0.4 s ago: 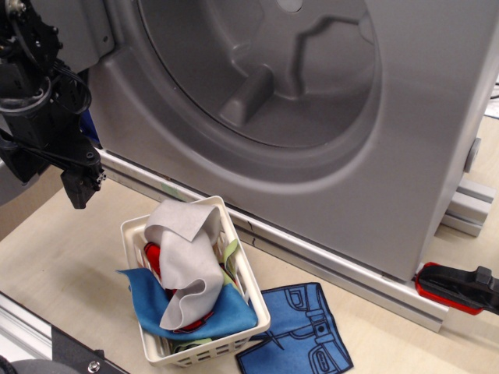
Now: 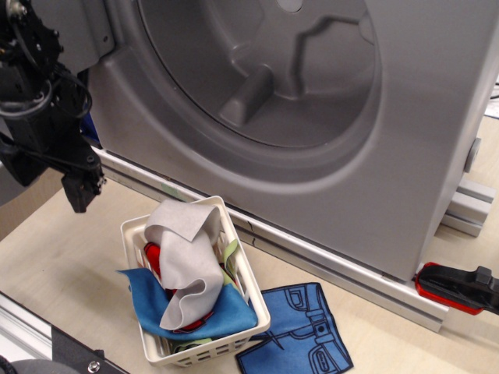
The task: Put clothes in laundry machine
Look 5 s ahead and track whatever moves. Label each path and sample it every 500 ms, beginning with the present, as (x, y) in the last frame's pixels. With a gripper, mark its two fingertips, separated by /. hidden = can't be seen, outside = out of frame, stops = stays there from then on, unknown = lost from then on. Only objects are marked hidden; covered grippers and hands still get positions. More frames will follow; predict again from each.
light gray cloth: (187, 259) (187, 259) (187, 259) (187, 259) (189, 261) (191, 264) (191, 265) (194, 268) (194, 244) (192, 203) (199, 161)
red cloth with black markings: (175, 288) (175, 288) (175, 288) (175, 288) (175, 288) (177, 291) (178, 293) (181, 296) (179, 275) (175, 236) (182, 194)
black robot gripper: (25, 185)/(80, 212) (56, 223)/(115, 237) (86, 261)/(149, 262) (117, 299)/(183, 286) (133, 304)/(200, 285) (155, 298)/(220, 279) (157, 304)/(225, 288) (165, 303)/(212, 293) (171, 273)/(196, 270) (169, 231)/(193, 229) (177, 186)/(200, 185)

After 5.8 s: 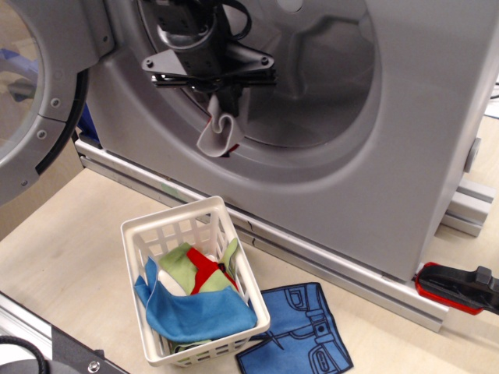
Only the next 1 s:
light gray cloth: (228, 100) (240, 82) (242, 114)
red cloth with black markings: (218, 127) (225, 108) (227, 127)
black robot gripper: (211, 115)/(232, 115) (219, 98)/(239, 97) (216, 110)/(248, 109)

